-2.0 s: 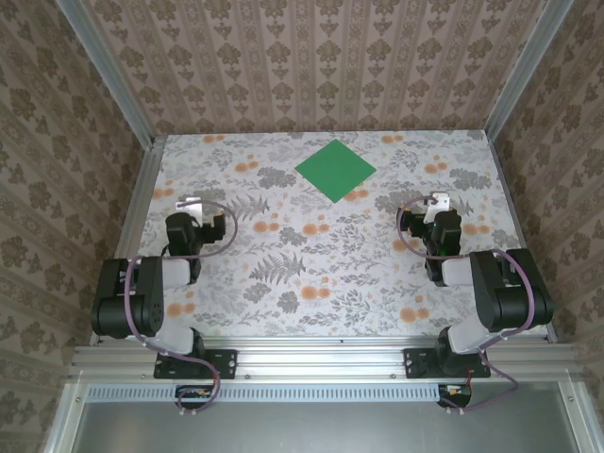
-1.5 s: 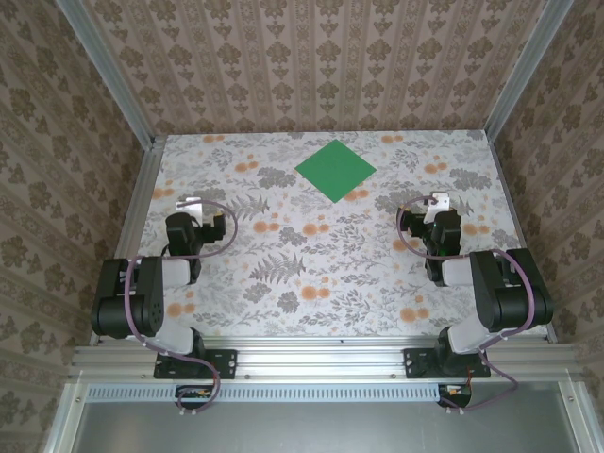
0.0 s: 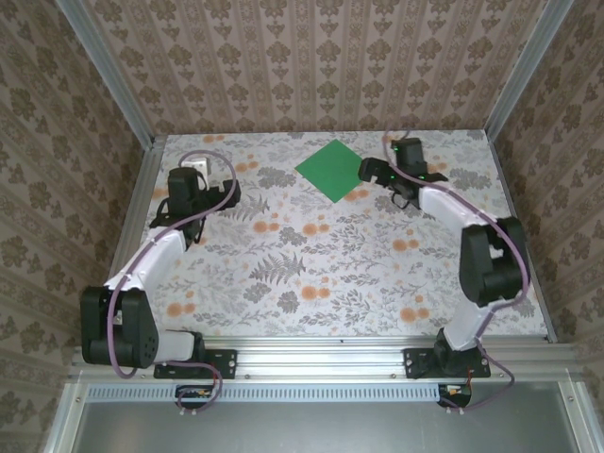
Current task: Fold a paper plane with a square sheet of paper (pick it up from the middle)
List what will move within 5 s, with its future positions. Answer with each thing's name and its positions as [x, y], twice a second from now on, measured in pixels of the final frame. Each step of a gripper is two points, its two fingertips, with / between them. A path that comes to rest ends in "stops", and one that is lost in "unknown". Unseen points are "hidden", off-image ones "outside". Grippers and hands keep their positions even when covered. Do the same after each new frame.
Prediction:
green paper sheet: [336, 170] [336, 170] [332, 179] [326, 210] [324, 237] [324, 239] [338, 241] [343, 243] [342, 243] [342, 243] [332, 242]
robot's left gripper: [200, 189]/[232, 185] [210, 194]/[240, 189] [212, 196]/[241, 190] [214, 209]/[243, 202] [212, 221]/[241, 211] [211, 225]/[239, 215] [213, 225]/[241, 215] [220, 229]/[248, 219] [223, 229]/[251, 220] stops
robot's right gripper: [365, 169]/[393, 177] [341, 182]/[371, 183] [341, 192]/[369, 189] [338, 235]/[368, 227] [328, 243]/[359, 234] [322, 214]/[347, 207] [355, 223]/[382, 218] [337, 224]/[370, 221] [332, 245]/[363, 239] [332, 247]/[360, 241] [338, 245]/[357, 242]

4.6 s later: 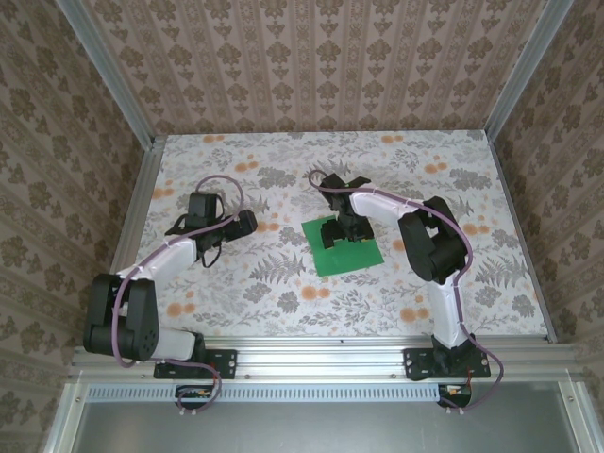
green paper sheet: [342, 243] [330, 242] [320, 241] [316, 240] [321, 243] [322, 243] [324, 243] [327, 243] stops
robot's left gripper: [222, 231]/[250, 222] [224, 233]/[252, 223] [239, 231]/[260, 221] [275, 240]/[289, 233] [309, 233]/[312, 232] [310, 238]/[311, 238] [313, 238]/[314, 238] [314, 235]/[319, 234] [313, 232]/[320, 230] [298, 227]/[306, 224] [298, 228]/[305, 225]
robot's right gripper: [332, 247]/[359, 242] [338, 244]/[354, 242] [312, 232]/[318, 234] [320, 239]/[327, 242] [324, 241]/[332, 244] [327, 240]/[341, 245] [325, 238]/[341, 240] [334, 241]/[346, 241] [338, 243]/[350, 244] stops

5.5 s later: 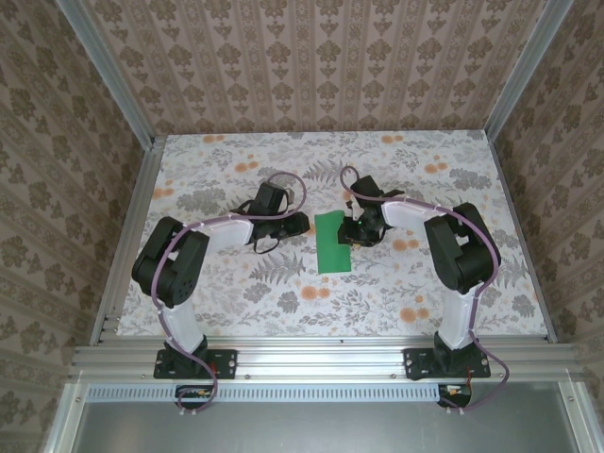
robot's left gripper: [298, 228]/[306, 226] [301, 229]/[309, 226] [305, 228]/[312, 226] [308, 228]/[316, 226] [313, 228]/[319, 227] [319, 233]/[323, 232] [320, 233]/[323, 232] [320, 234]/[324, 233] [320, 235]/[323, 235] stops
robot's right gripper: [342, 243]/[350, 244] [342, 243]/[350, 244] [342, 243]/[350, 244] [342, 243]/[350, 245] [342, 243]/[350, 245] [342, 243]/[350, 245] [342, 243]/[350, 245] [342, 243]/[350, 245] [342, 244]/[350, 245] [340, 243]/[350, 244] [337, 230]/[343, 231]

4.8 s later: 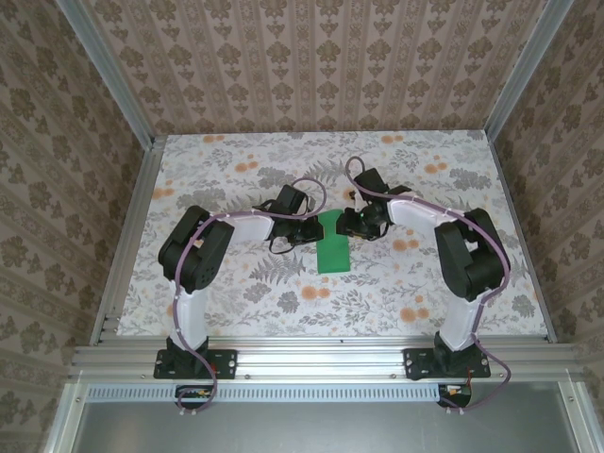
robot's right gripper: [339, 233]/[350, 235] [335, 239]/[339, 240] [340, 242]/[344, 244] [339, 250]/[343, 252] [336, 260]/[340, 261] [337, 267]/[340, 268] [339, 271]/[342, 273] [336, 233]/[339, 235] [338, 231]/[342, 233] [337, 221]/[340, 223] [336, 213]/[340, 215]

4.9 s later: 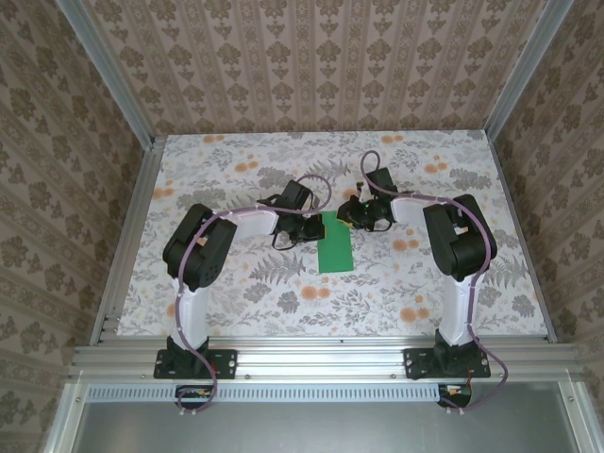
green paper sheet: [334, 242] [334, 242] [334, 243] [334, 243] [334, 243] [329, 244] [325, 245] stops
robot's left gripper: [320, 237]/[321, 237] [320, 237]/[321, 237] [320, 237]/[321, 237] [320, 237]/[321, 237] [320, 237]/[321, 236] [317, 237]/[320, 237] [330, 228]/[333, 227] stops
robot's right gripper: [337, 218]/[341, 220] [339, 213]/[342, 215] [338, 210]/[342, 213] [343, 207]/[347, 210] [341, 237]/[344, 240] [341, 249]/[344, 250] [337, 253]/[338, 254] [336, 253]/[337, 253] [330, 241]/[331, 242] [337, 256]/[338, 257] [345, 279]/[348, 280]

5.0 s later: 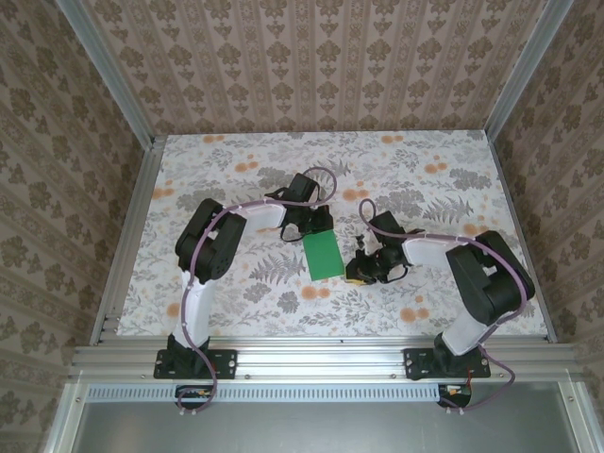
green paper sheet: [322, 248] [317, 248] [313, 248] [311, 248] [310, 247] [310, 246] stops
robot's left gripper: [329, 228]/[330, 228] [312, 208]/[324, 204] [255, 237]/[274, 227] [246, 246]/[266, 233] [253, 252]/[275, 239] [280, 262]/[295, 252] [290, 269]/[302, 260] [295, 268]/[306, 259] [301, 265]/[312, 256] [297, 257]/[307, 248] [297, 257]/[302, 252]
robot's right gripper: [345, 279]/[348, 280] [334, 247]/[342, 249] [325, 258]/[334, 258] [309, 249]/[321, 252] [313, 233]/[325, 235] [315, 231]/[325, 233] stops

